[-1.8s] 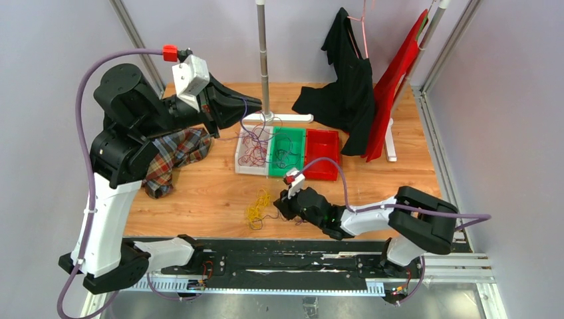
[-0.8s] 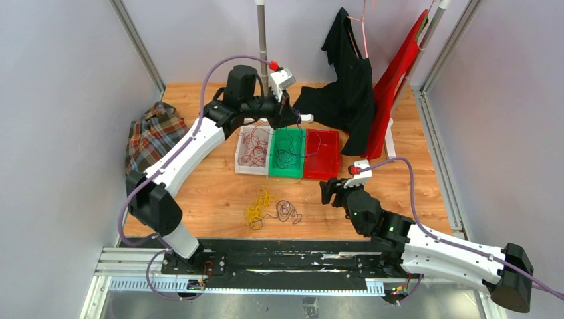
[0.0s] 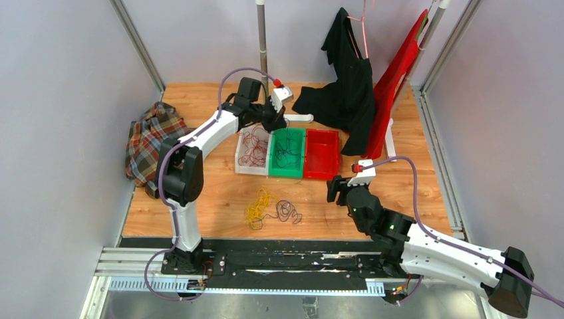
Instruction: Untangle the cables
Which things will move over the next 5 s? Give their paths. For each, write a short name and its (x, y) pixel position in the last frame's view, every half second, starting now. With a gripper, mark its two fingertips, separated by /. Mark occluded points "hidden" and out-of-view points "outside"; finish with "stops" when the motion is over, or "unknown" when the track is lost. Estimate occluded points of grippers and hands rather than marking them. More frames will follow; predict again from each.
purple cable: (282, 212) (282, 212) (282, 212) (282, 212) (282, 212) (280, 194) (279, 191) (279, 188) (272, 172) (256, 152) (236, 142)
robot's left gripper: (287, 126)/(287, 126) (292, 136)/(293, 137) (288, 117)/(293, 133) (273, 133)/(279, 154) (253, 147)/(262, 168) (260, 152)/(266, 172) (272, 163)/(271, 189) (272, 176)/(271, 185) (265, 152)/(265, 152) (251, 131)/(251, 131) (230, 103)/(230, 103)
robot's right gripper: (329, 180)/(347, 178) (330, 182)/(348, 180) (331, 180)/(349, 178) (307, 196)/(325, 189) (294, 212)/(296, 211) (295, 188)/(295, 188) (286, 179)/(287, 178) (283, 179)/(283, 179) (290, 183)/(303, 171) (261, 192)/(272, 174) (243, 198)/(254, 183)

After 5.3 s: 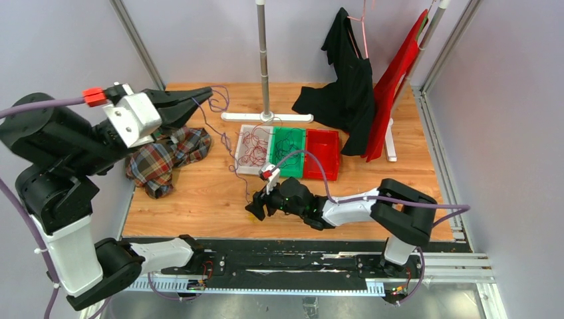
purple cable: (225, 137) (205, 86) (248, 128) (260, 153) (277, 154) (300, 149) (312, 148) (316, 151) stops
robot's left gripper: (214, 89)/(214, 89) (180, 39)/(180, 39) (248, 106)/(248, 106) (258, 125)/(258, 125) (260, 131)/(261, 132) (260, 129)/(272, 158) (240, 149)/(253, 173) (232, 148)/(246, 173) (233, 152)/(245, 176) (234, 167)/(245, 190) (251, 186)/(257, 204)
robot's right gripper: (246, 207)/(256, 195) (257, 215)/(269, 203) (268, 188)/(282, 171) (260, 166)/(274, 148) (264, 140)/(264, 140) (309, 117)/(309, 116) (332, 116)/(332, 116) (333, 126)/(333, 125) (331, 140)/(337, 138) (313, 146)/(331, 141) (316, 186)/(334, 180)

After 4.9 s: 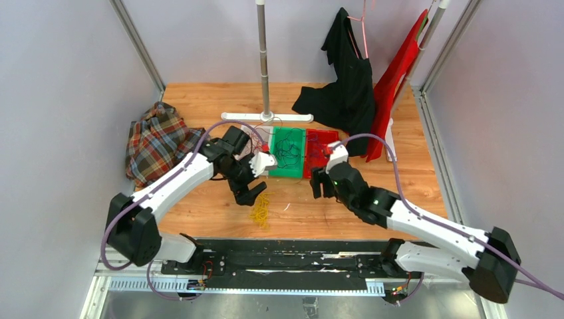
purple cable: (317, 152) (317, 152) (317, 152) (317, 152) (316, 143) (313, 116) (289, 103) (284, 126) (284, 154) (284, 158) hidden
robot's left gripper: (247, 184)/(254, 204) (259, 194)/(262, 203) (260, 199)/(260, 199) (252, 191)/(254, 198) (249, 185)/(252, 195) (248, 179)/(251, 189) stops
robot's right gripper: (312, 180)/(329, 174) (313, 205)/(327, 199) (319, 163)/(338, 158) (314, 154)/(329, 149) (319, 146)/(319, 146) (318, 121)/(319, 120) (291, 105)/(292, 104) (288, 128)/(289, 128) (290, 155)/(295, 153) (284, 147)/(294, 143) (278, 178)/(289, 171)

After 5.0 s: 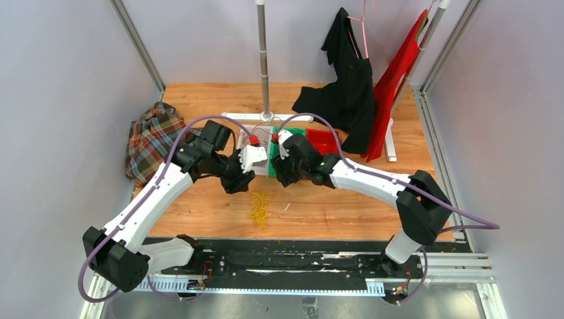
yellow cable: (260, 209) (260, 209) (260, 209) (260, 209) (260, 209) (259, 209) (253, 202) (246, 205) (245, 202) (258, 195) (241, 203)
robot's left gripper: (245, 178)/(248, 189) (244, 180)/(247, 192) (244, 181)/(247, 192) (246, 186)/(248, 202) (253, 198)/(255, 211) (256, 209)/(256, 209) (247, 193)/(247, 193) (241, 195)/(241, 195) (242, 192)/(242, 192) (243, 192)/(243, 192) (243, 184)/(243, 184)
robot's right gripper: (279, 178)/(289, 171) (283, 171)/(285, 170) (287, 154)/(288, 154) (287, 155)/(293, 152) (290, 150)/(307, 142) (299, 163)/(316, 156) (272, 179)/(288, 167) (251, 195)/(265, 180) (245, 193)/(254, 183) (271, 185)/(272, 185) (274, 197)/(280, 190)

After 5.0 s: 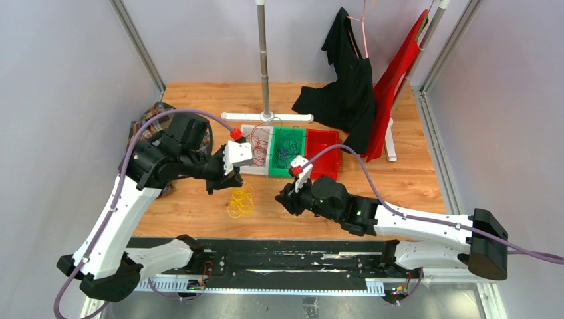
yellow cable: (240, 203) (250, 206) (254, 203) (256, 209) stops
robot's left gripper: (243, 185)/(243, 185) (243, 186)/(243, 186) (244, 187)/(244, 187) (239, 176)/(242, 200) (238, 190)/(241, 212) (248, 190)/(256, 204) (251, 202)/(251, 202) (254, 178)/(254, 178) (246, 186)/(246, 191) (244, 193)/(249, 201) (252, 197)/(253, 198)
robot's right gripper: (275, 196)/(279, 192) (255, 185)/(268, 167) (247, 186)/(254, 173) (254, 176)/(254, 175) (262, 189)/(268, 182) (289, 200)/(299, 191) (289, 197)/(298, 189) (280, 193)/(289, 185) (268, 193)/(278, 184) (276, 195)/(287, 186) (278, 194)/(287, 188)

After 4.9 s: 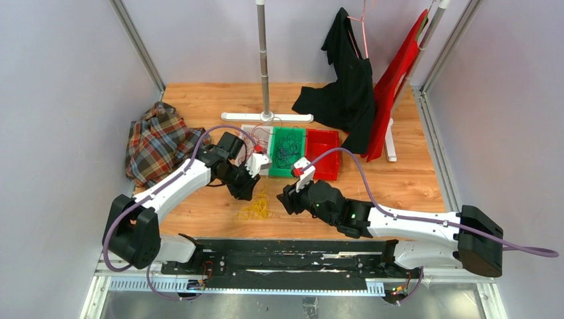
robot's left gripper: (250, 196)/(251, 199) (255, 196)/(255, 196) (254, 195)/(254, 195) (248, 192)/(248, 192) (248, 189)/(248, 189) (247, 187)/(247, 187) (248, 186)/(248, 186) (249, 186)/(249, 186) (248, 183)/(248, 183) stops
robot's right gripper: (278, 195)/(287, 187) (279, 193)/(285, 189) (277, 195)/(286, 188) (256, 190)/(267, 181) (250, 190)/(259, 181) (250, 182)/(255, 179) (252, 177)/(257, 174) (250, 174)/(255, 171) (257, 176)/(266, 170) (259, 187)/(271, 175) (254, 181)/(264, 173)

